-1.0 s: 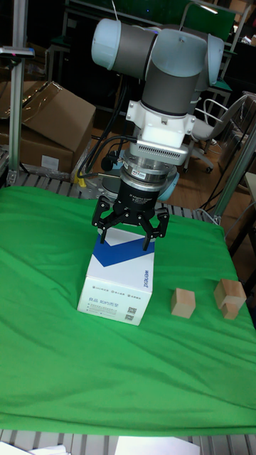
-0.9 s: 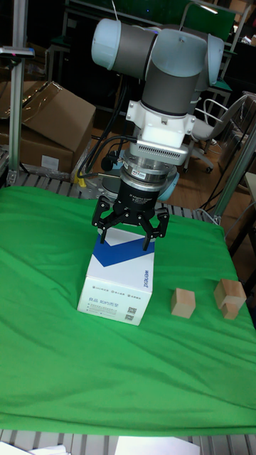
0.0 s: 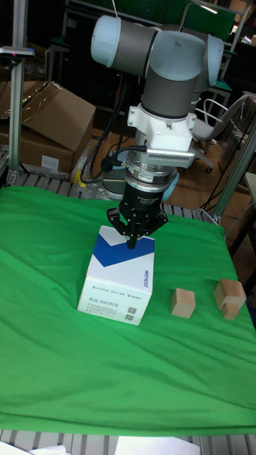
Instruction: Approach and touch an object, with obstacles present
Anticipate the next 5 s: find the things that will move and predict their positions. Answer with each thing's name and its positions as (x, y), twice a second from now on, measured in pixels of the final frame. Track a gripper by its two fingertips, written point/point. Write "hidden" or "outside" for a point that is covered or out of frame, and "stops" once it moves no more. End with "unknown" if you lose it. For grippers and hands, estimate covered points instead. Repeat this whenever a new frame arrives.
black two-finger gripper: (129, 248)/(133, 249) (136, 248)/(140, 248) (154, 250)/(157, 251) (157, 249)/(161, 250) (158, 250)/(162, 251) (158, 253)/(161, 255) (159, 255)/(162, 257) (166, 267)/(170, 268) (168, 275)/(171, 276) (170, 285)/(173, 286) (172, 295)/(175, 295)

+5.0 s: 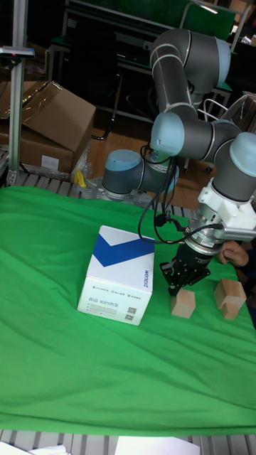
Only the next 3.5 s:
medium wooden cube: (183, 303) (184, 303) (184, 303) (185, 302) (189, 300) stops
black two-finger gripper: (172, 295)/(175, 295) (173, 300)/(176, 301) (173, 304)/(176, 304) (175, 305)/(179, 306) (178, 302)/(182, 303) (171, 296)/(174, 296) (167, 280)/(170, 281) (169, 269)/(172, 270)

